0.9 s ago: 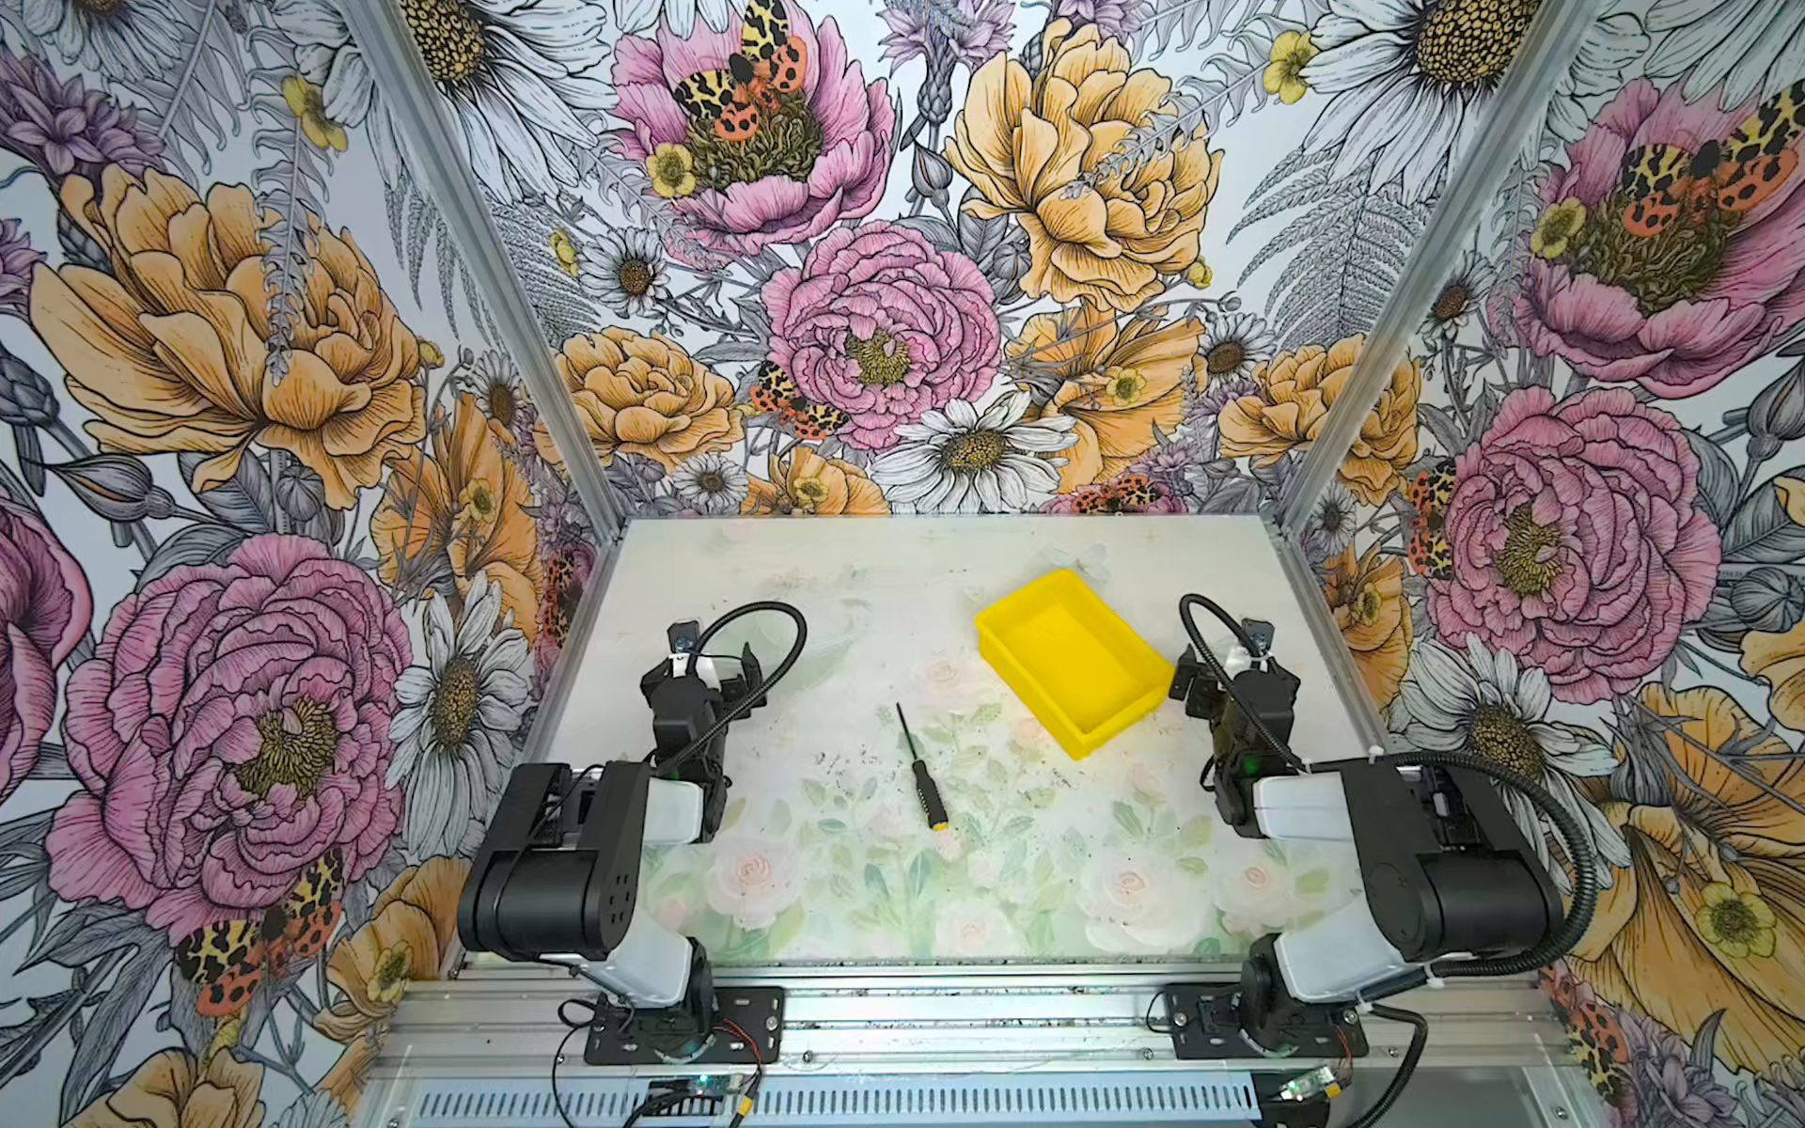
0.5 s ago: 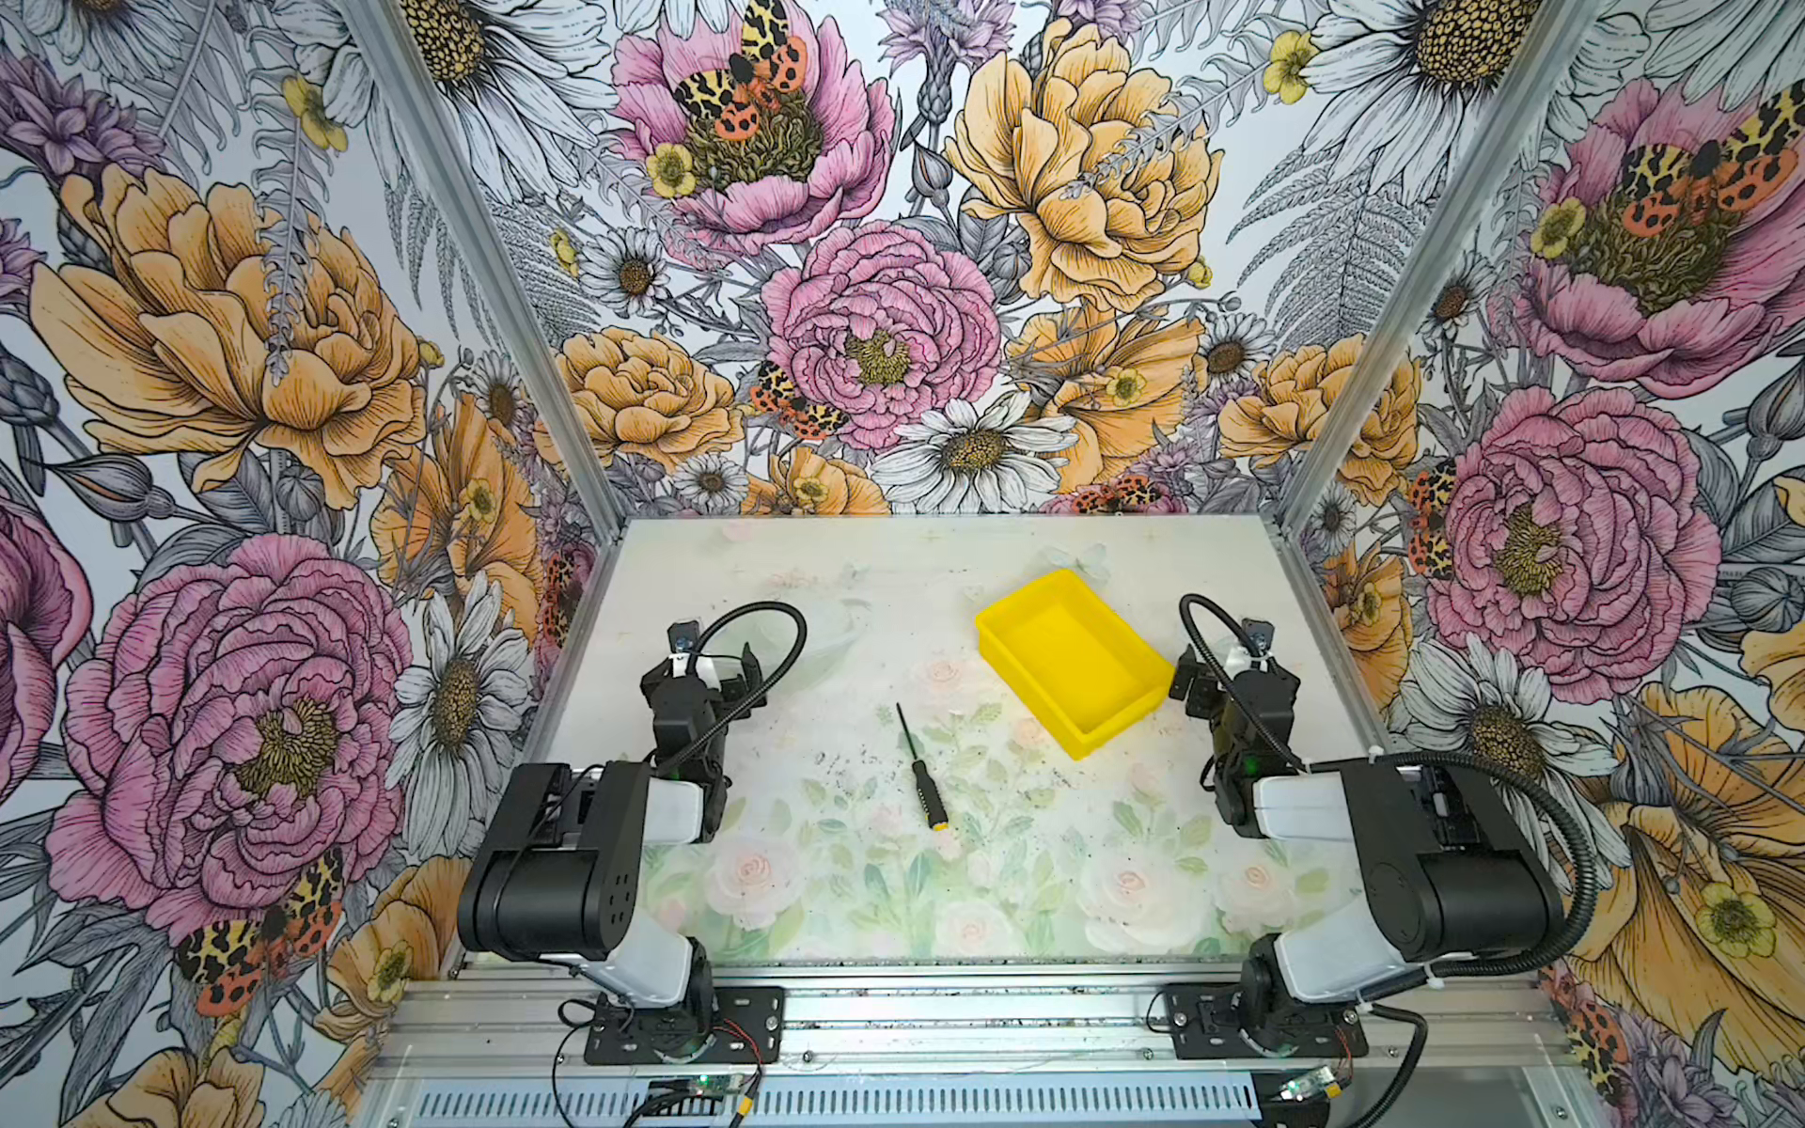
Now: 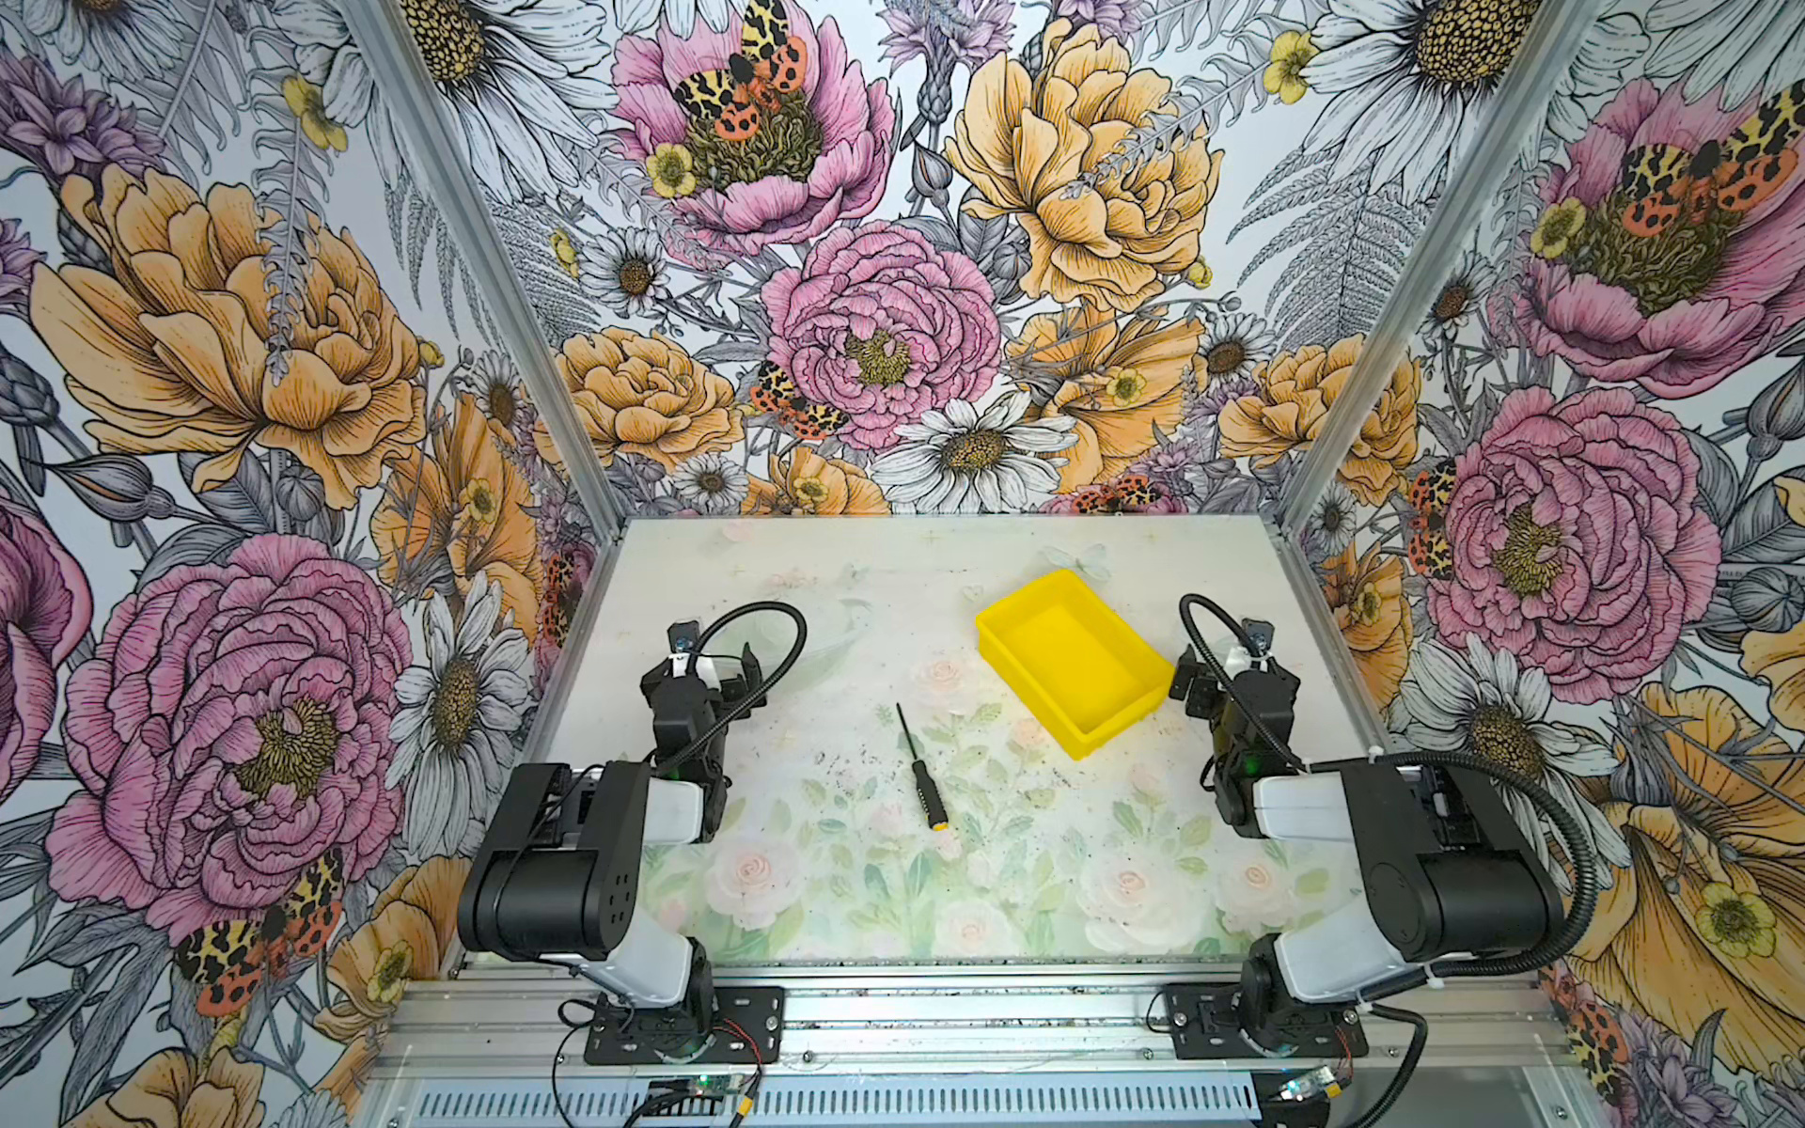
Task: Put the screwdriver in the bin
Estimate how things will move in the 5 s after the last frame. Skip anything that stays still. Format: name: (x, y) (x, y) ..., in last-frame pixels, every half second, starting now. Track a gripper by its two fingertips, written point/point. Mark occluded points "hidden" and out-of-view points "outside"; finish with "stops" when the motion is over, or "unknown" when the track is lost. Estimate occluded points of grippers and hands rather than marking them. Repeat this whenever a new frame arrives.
left gripper: (677, 651)/(747, 649) (677, 651)/(747, 649) (661, 628)/(734, 622) (668, 613)/(736, 602) (741, 641)/(809, 642) (832, 682)/(898, 683) (888, 733)/(953, 725) (900, 769)/(961, 758) (905, 795)/(958, 784) (919, 795)/(948, 788) (925, 795)/(945, 790)
right gripper: (1193, 649)/(1261, 649) (1193, 649)/(1261, 649) (1211, 633)/(1282, 633) (1229, 618)/(1297, 629) (1214, 637)/(1282, 649) (1204, 662)/(1269, 671) (1193, 677)/(1258, 683) stops

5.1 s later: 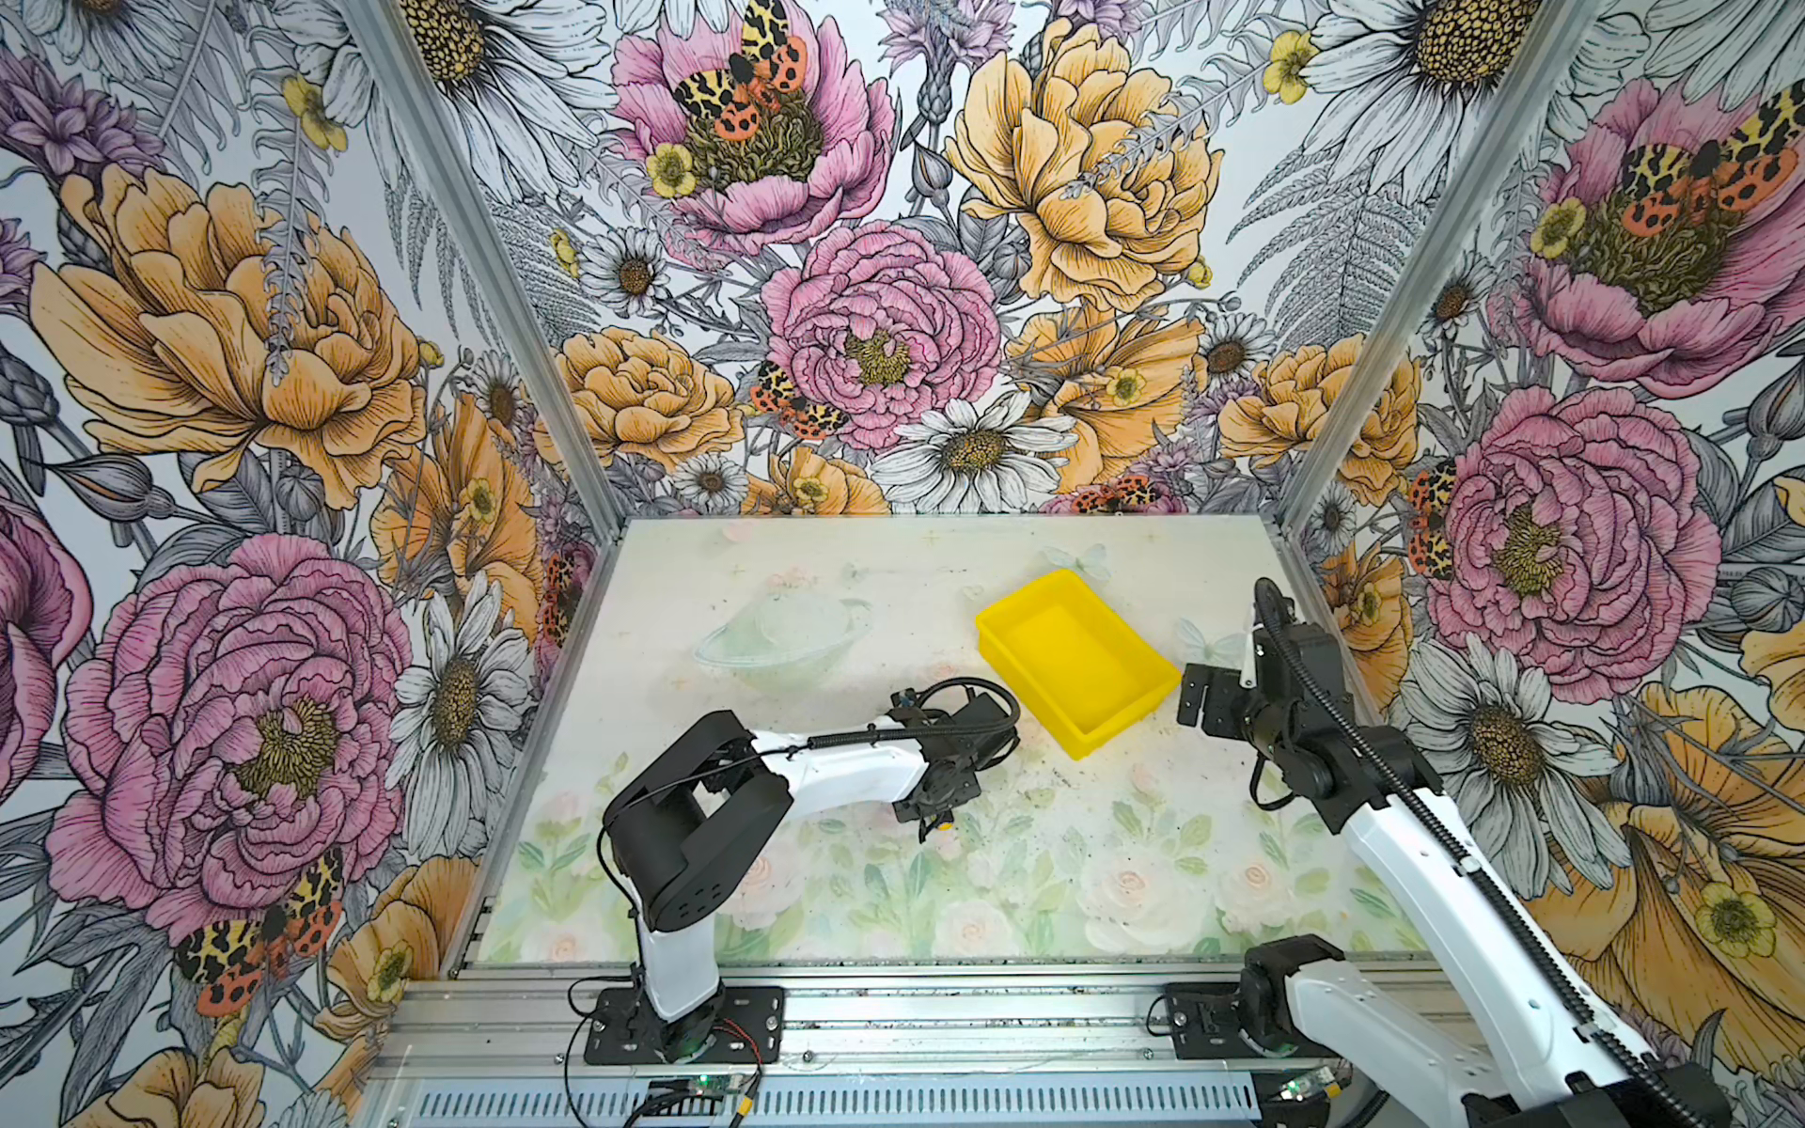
black and yellow screwdriver: (931, 775) (942, 756) hidden hidden hidden hidden hidden (1060, 657) (1066, 676) stops
left gripper: (925, 795)/(945, 790) (936, 775)/(956, 770) (987, 685)/(1007, 680) (1032, 663)/(1052, 657) (1042, 666)/(1062, 660) (1046, 666)/(1066, 660) (1046, 666)/(1066, 660) (1052, 677)/(1072, 671) (1047, 674)/(1088, 666) (1020, 637)/(1075, 636) (817, 645)/(879, 656)
right gripper: (1187, 674)/(1252, 680) (1193, 668)/(1258, 677) (1199, 663)/(1263, 671) (1204, 657)/(1269, 666) (1205, 654)/(1270, 663) (1211, 652)/(1276, 663) (1218, 654)/(1283, 663) (1224, 654)/(1289, 666) (1229, 654)/(1294, 666) (1245, 665)/(1310, 679) (1254, 695)/(1322, 709)

